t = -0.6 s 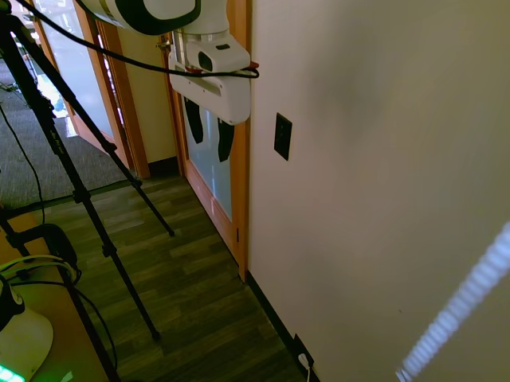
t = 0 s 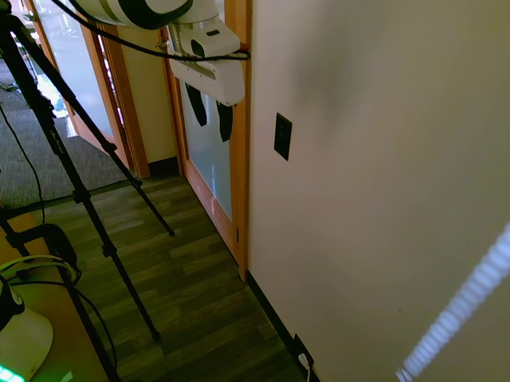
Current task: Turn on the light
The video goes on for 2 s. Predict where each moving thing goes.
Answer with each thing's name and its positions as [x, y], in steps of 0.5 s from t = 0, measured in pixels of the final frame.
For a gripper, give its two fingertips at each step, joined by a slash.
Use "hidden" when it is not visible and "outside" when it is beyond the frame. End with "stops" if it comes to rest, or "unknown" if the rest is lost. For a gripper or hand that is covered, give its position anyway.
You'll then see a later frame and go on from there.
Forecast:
robot gripper: [203, 125]/[225, 141] [242, 140]/[261, 154] [253, 143]/[269, 155] [264, 145]/[277, 156] [273, 147]/[283, 156]

